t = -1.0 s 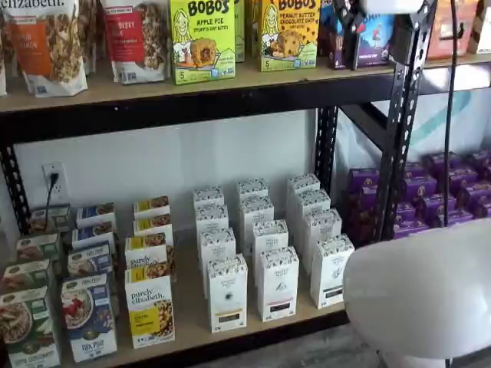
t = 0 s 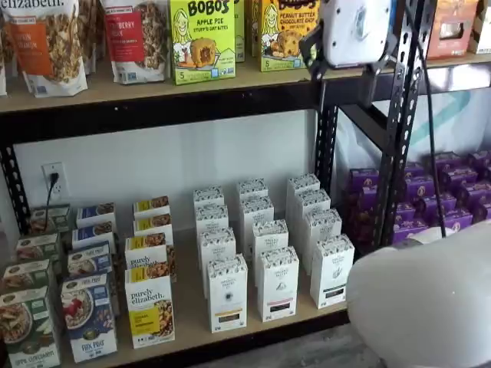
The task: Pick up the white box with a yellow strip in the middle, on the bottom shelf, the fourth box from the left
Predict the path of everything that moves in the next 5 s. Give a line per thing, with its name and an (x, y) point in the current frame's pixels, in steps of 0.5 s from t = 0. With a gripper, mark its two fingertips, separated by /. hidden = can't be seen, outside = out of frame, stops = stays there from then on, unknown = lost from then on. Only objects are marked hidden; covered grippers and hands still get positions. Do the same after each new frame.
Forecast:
gripper: (318, 105)/(363, 101) (298, 138)/(340, 130) (280, 162)/(320, 154) (272, 180)/(309, 172) (265, 189)/(302, 181) (255, 203)/(290, 196) (248, 212)/(282, 205) (241, 224)/(274, 216) (236, 237)/(268, 228) (233, 248)/(264, 240) (230, 256)/(259, 248)

